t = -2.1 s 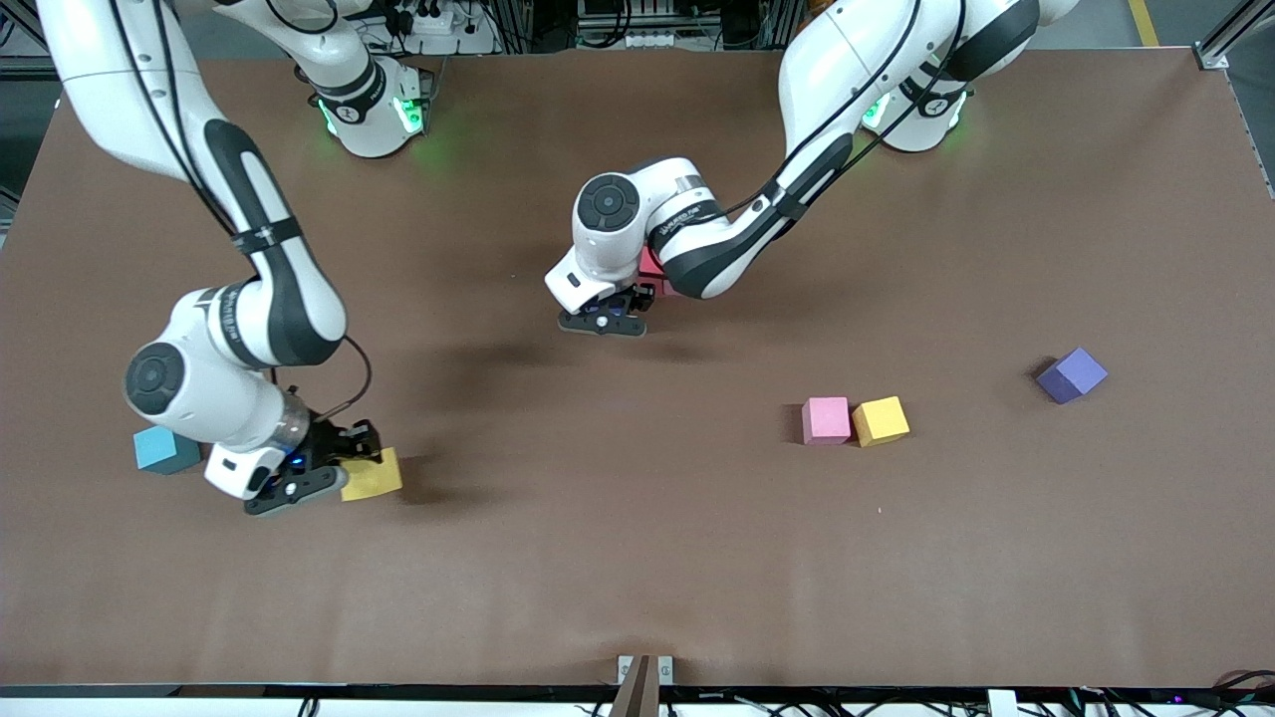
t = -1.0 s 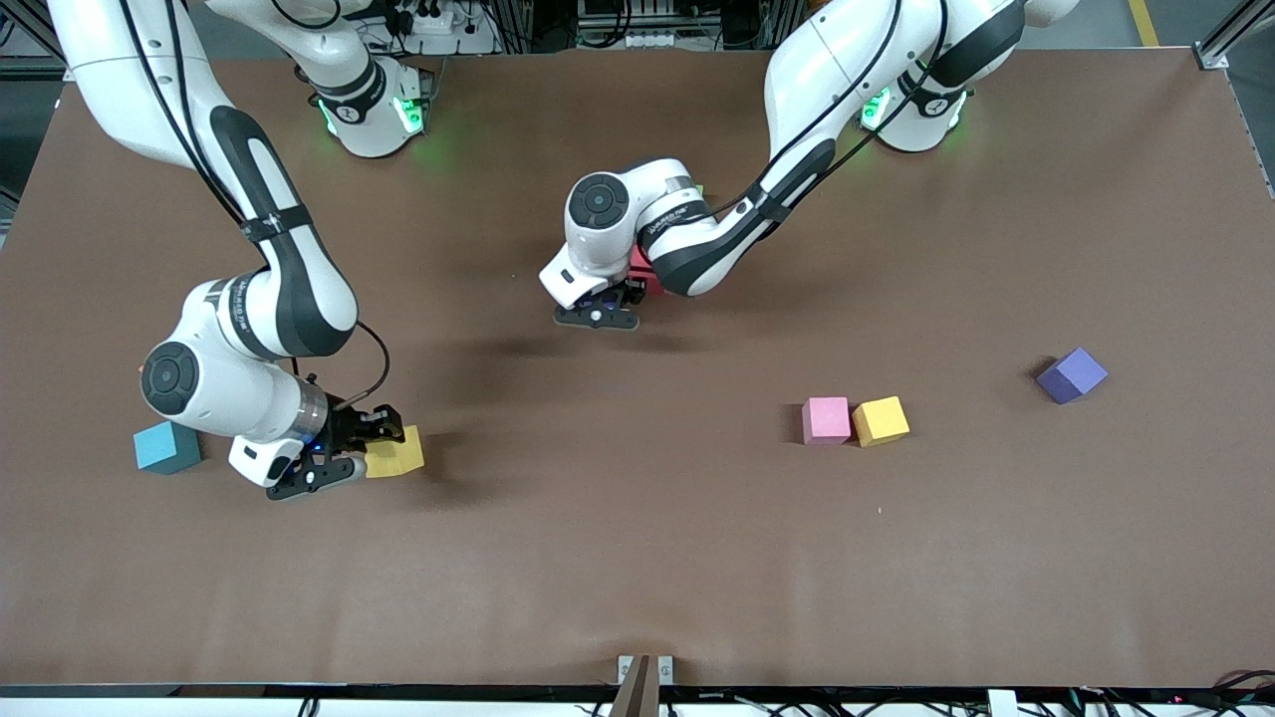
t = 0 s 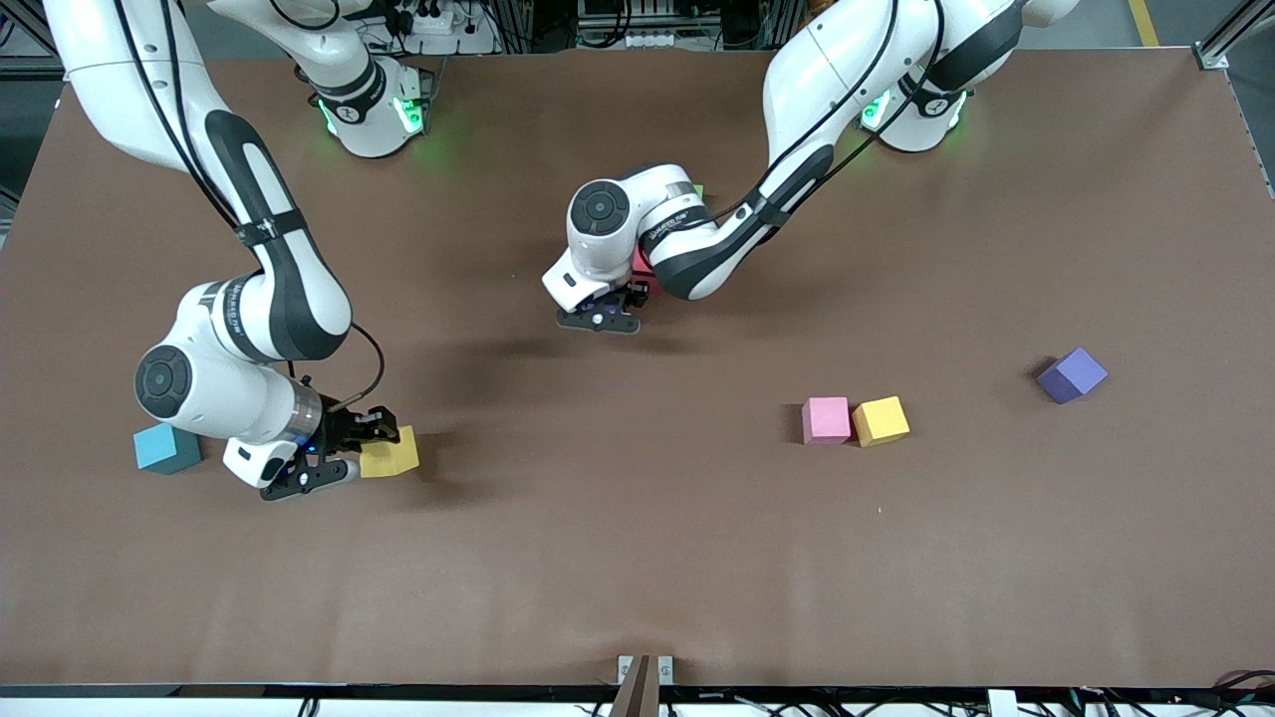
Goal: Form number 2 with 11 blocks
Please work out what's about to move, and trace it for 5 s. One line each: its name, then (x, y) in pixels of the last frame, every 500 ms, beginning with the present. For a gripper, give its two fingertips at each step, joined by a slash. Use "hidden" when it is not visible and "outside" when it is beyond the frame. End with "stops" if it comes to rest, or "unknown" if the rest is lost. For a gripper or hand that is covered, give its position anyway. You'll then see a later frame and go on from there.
yellow block: (388, 452) (388, 452) (388, 452) (388, 452) (389, 450) (395, 447) (437, 436) (488, 423) (527, 398) (566, 374) (586, 361)
robot's left gripper: (588, 303)/(620, 306) (589, 303)/(621, 307) (589, 302)/(620, 306) (589, 301)/(620, 305) (580, 297)/(629, 303) (576, 299)/(626, 306) (600, 311)/(657, 313) (728, 374)/(789, 363) (817, 404)/(878, 394) (825, 419)/(882, 410) (824, 419)/(881, 416)
robot's right gripper: (366, 446)/(395, 438) (367, 446)/(395, 438) (365, 446)/(393, 438) (366, 445)/(394, 437) (366, 445)/(393, 437) (372, 440)/(400, 432) (408, 431)/(436, 425) (475, 413)/(505, 409) (547, 375)/(577, 374) (566, 356)/(596, 356) (574, 349)/(603, 350)

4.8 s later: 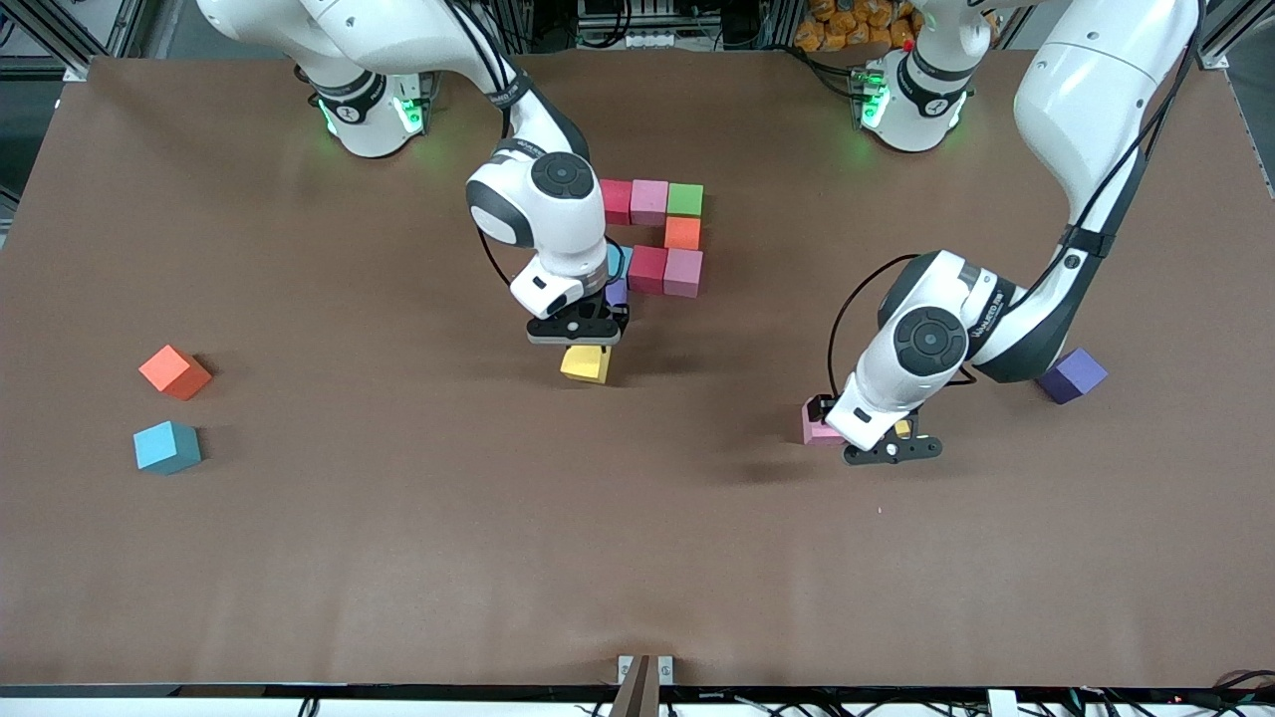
yellow block: (586, 361) (586, 361) (590, 355) (596, 349) (596, 348) stops
pink block: (827, 420) (827, 420) (827, 420) (827, 420) (827, 420) (826, 420) (825, 421) (843, 431) (873, 439) (910, 449) (940, 450)
robot's left gripper: (824, 420)/(881, 414) (818, 418)/(875, 416) (805, 421)/(860, 420) (799, 421)/(853, 421) (794, 422)/(847, 422) (795, 423)/(846, 422) (806, 425)/(838, 425) (827, 430)/(860, 431) (858, 440)/(892, 440) (897, 451)/(932, 448) (924, 449)/(962, 445)
robot's right gripper: (571, 349)/(601, 350) (573, 351)/(602, 351) (574, 347)/(602, 347) (582, 339)/(610, 339) (582, 337)/(610, 337) (582, 335)/(611, 334) (585, 331)/(613, 331) (586, 327)/(614, 327) (584, 327)/(615, 327) (570, 322)/(620, 325) (560, 338)/(611, 345)

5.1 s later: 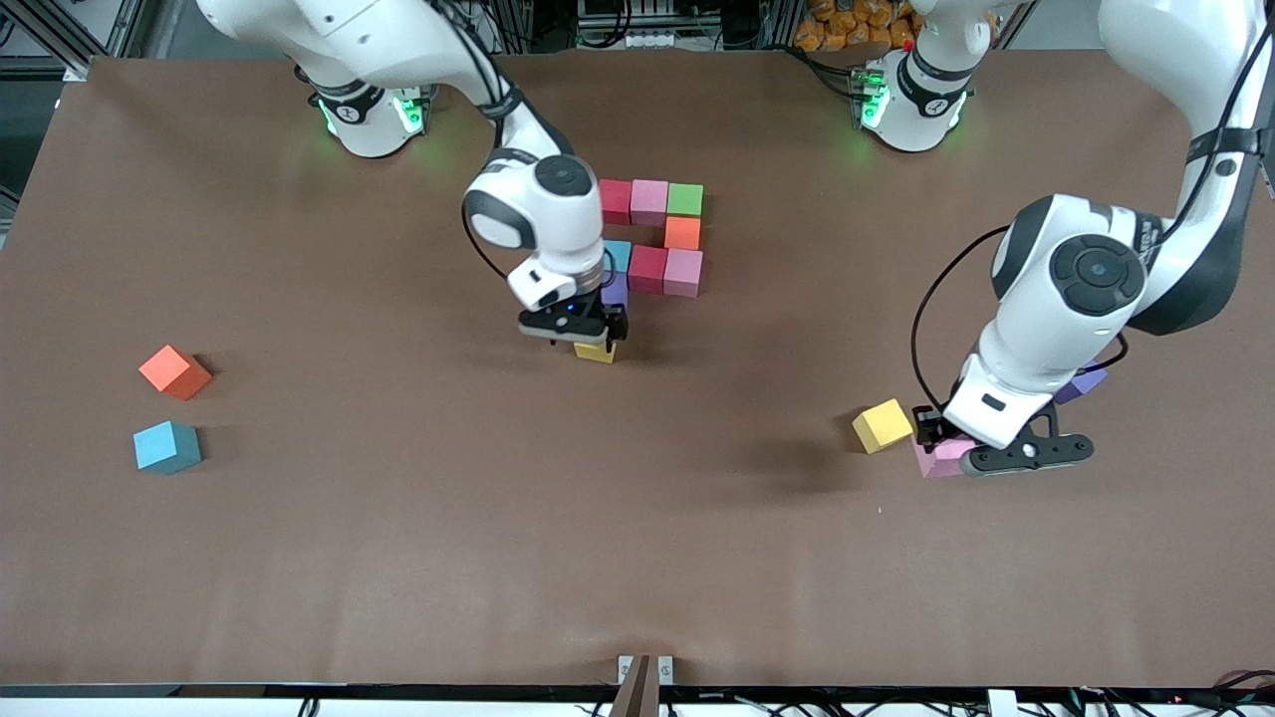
light blue block: (167, 448) (167, 448) (167, 448) (167, 448) (167, 448) (167, 448) (167, 449) (165, 450) (164, 452) (183, 453) (277, 451)
pink block: (944, 450) (968, 428) (978, 413) (978, 410) (979, 403) (984, 391) (992, 384) (992, 381) (992, 379) (992, 377) (996, 369)
robot's left gripper: (929, 449)/(967, 444) (950, 425)/(990, 418) (960, 410)/(1000, 401) (954, 407)/(995, 399) (957, 397)/(998, 389) (964, 386)/(1006, 377) (973, 378)/(1015, 368) stops
robot's right gripper: (556, 342)/(607, 349) (519, 357)/(572, 364) (501, 365)/(555, 368) (423, 403)/(479, 394) (323, 439)/(378, 415) (192, 445)/(245, 412) (110, 462)/(165, 428) (128, 467)/(179, 435) (140, 457)/(175, 436) (150, 453)/(180, 435) (249, 462)/(272, 435)

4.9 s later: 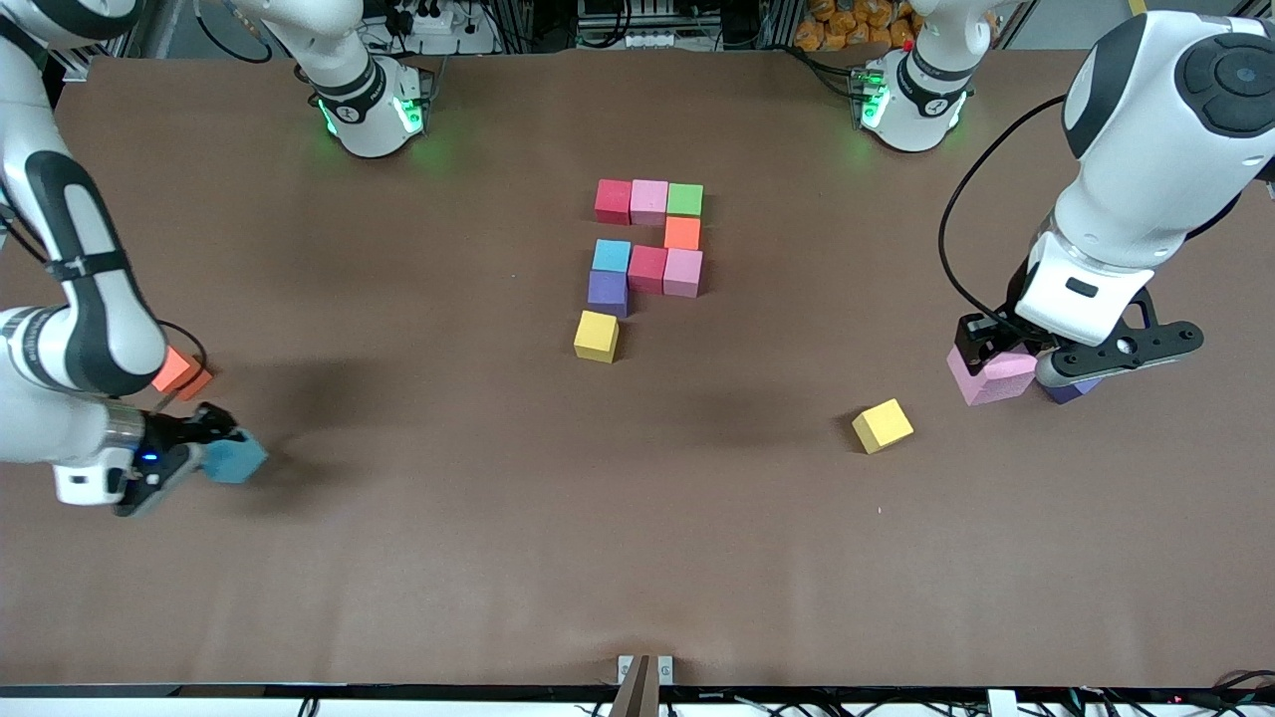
light blue block: (233, 456) (394, 438) hidden hidden hidden (649, 343) (644, 339) (640, 340) stops
pink block: (992, 372) (1008, 361) (1005, 359) (1003, 357) (1002, 356) (1002, 356) (1004, 356) (999, 358) (1002, 360) (999, 357) (943, 351)
robot's left gripper: (972, 370)/(1015, 360) (986, 359)/(1030, 348) (983, 354)/(1027, 344) (981, 354)/(1025, 344) (981, 354)/(1025, 344) (980, 354)/(1024, 344) (983, 354)/(1027, 344) (977, 357)/(1021, 347) (980, 359)/(1024, 348) (981, 358)/(1023, 346) (931, 362)/(966, 344)
robot's right gripper: (213, 462)/(238, 438) (371, 448)/(389, 416) (511, 405)/(525, 372) (597, 397)/(608, 364) (640, 369)/(647, 337) (642, 357)/(649, 327) (634, 353)/(640, 324) (630, 356)/(636, 328) (623, 358)/(630, 329) (622, 359)/(630, 326) (618, 364)/(632, 317)

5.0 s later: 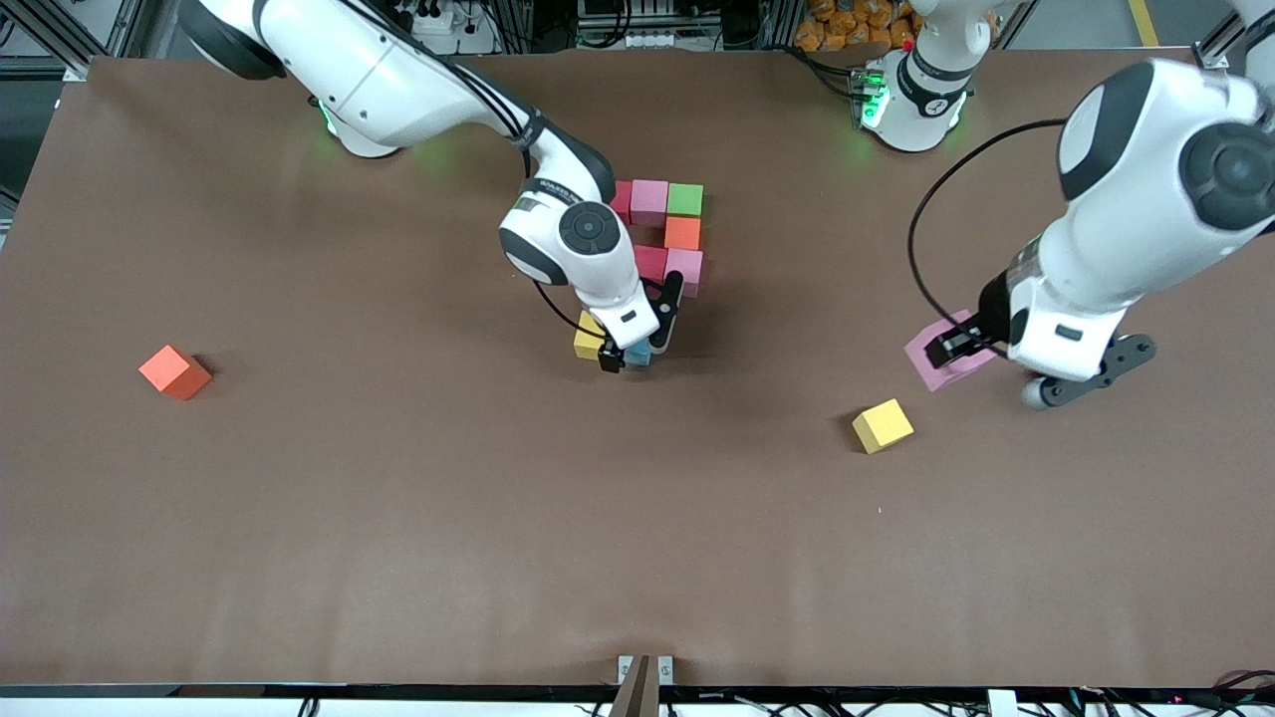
pink block: (950, 351) (844, 351) (753, 366) (726, 366) (699, 366) (692, 370) (697, 364) (695, 359) (688, 351) stops
robot's left gripper: (936, 361)/(971, 344) (842, 368)/(866, 341) (752, 387)/(767, 356) (706, 392)/(714, 361) (695, 387)/(696, 355) (698, 385)/(697, 355) (697, 379)/(696, 350) (695, 373)/(695, 345) (688, 364)/(689, 336) (684, 360)/(685, 332) (680, 357)/(682, 329)
robot's right gripper: (619, 364)/(632, 318) (577, 346)/(600, 298) (390, 341)/(448, 302) (198, 337)/(274, 316) (131, 302)/(204, 292) (131, 285)/(199, 278) (123, 286)/(192, 279) (63, 282)/(136, 278) stops

